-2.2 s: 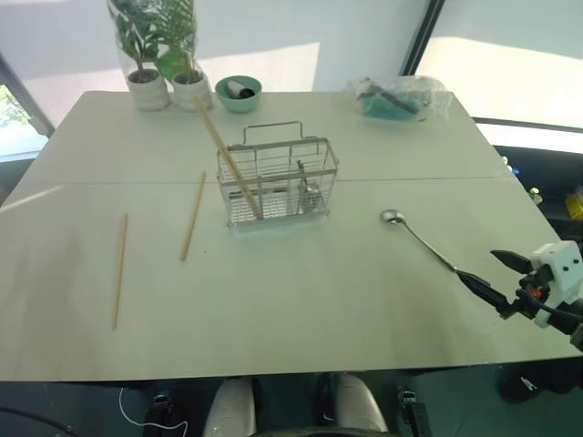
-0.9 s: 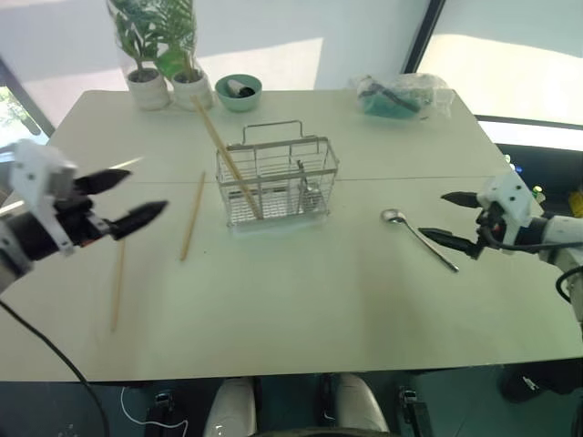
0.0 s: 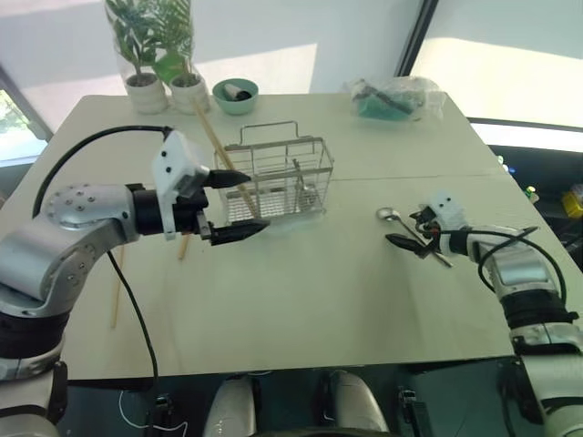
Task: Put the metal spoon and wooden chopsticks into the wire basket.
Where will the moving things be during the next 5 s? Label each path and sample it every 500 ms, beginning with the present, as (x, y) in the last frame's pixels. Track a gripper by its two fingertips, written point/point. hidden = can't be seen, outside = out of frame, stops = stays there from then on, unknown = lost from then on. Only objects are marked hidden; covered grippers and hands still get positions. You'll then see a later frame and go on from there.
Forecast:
long metal spoon: (416, 237) (420, 229) (395, 170) (335, 87) (305, 114) (298, 171) (297, 177) stops
wooden chopstick: (120, 271) (120, 271) (120, 271) (120, 271) (120, 271) (120, 271) (120, 271) (120, 271) (120, 271) (116, 254) (104, 122)
left gripper: (251, 178)/(271, 223) (248, 180)/(267, 224) (239, 168)/(260, 211) (223, 147)/(249, 187) (215, 140)/(243, 180) (210, 136)/(240, 175) (134, 120)/(175, 144) (116, 178)/(150, 185) (118, 225)/(138, 223) (117, 209)/(124, 209) (88, 62)/(96, 61)
right gripper: (409, 216)/(384, 236) (410, 210)/(397, 220) (386, 148)/(380, 151) (332, 59)/(324, 60) (312, 69)/(295, 71) (346, 73)/(314, 77) (360, 127)/(345, 160) (353, 181)/(344, 220) (348, 212)/(341, 249) (351, 213)/(343, 249) (356, 210)/(348, 246)

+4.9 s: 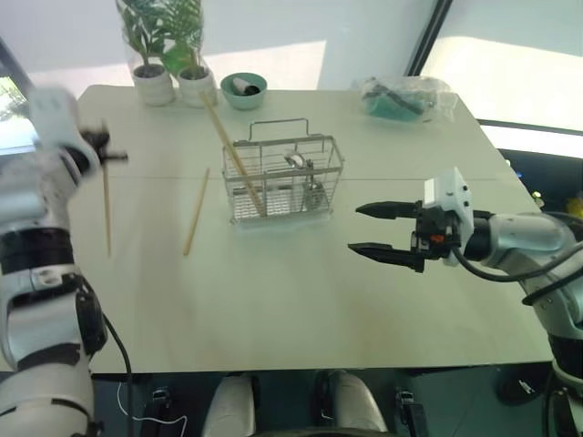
wooden chopstick: (107, 189) (148, 105) (204, 84) (227, 68) (244, 87) (254, 117) (251, 146) stops
wooden chopstick: (194, 215) (194, 215) (194, 215) (194, 215) (194, 215) (194, 215) (194, 215) (194, 215) (194, 215) (195, 214) (187, 183)
left gripper: (100, 136)/(108, 136) (137, 39)/(144, 40) (199, 11)/(205, 13) (223, 7)/(230, 7) (245, 25)/(252, 26) (252, 50)/(266, 51) (202, 51)/(245, 48) (104, 67)/(153, 65) (187, 183)/(214, 187) (196, 187)/(217, 190) (185, 164)/(192, 164)
right gripper: (355, 210)/(347, 246) (362, 211)/(351, 245) (369, 212)/(355, 244) (372, 210)/(357, 243) (374, 209)/(357, 240) (377, 200)/(359, 231) (377, 192)/(359, 222) (368, 191)/(351, 221) (366, 194)/(348, 224) (365, 203)/(348, 233) (366, 202)/(349, 232)

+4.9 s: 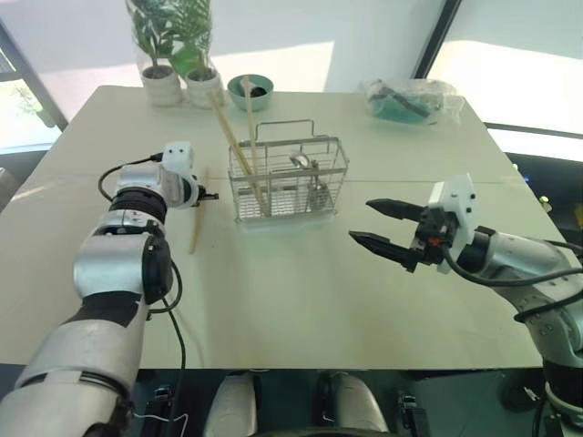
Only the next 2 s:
wooden chopstick: (200, 210) (139, 75) (232, 56) (257, 86) (260, 146)
left gripper: (199, 191)/(206, 191) (128, 55)/(137, 55) (222, 0)/(229, 2) (256, 58)/(263, 60) (242, 70)/(275, 79)
right gripper: (365, 202)/(348, 232) (368, 202)/(351, 232) (371, 198)/(353, 227) (379, 195)/(360, 224) (382, 185)/(363, 213)

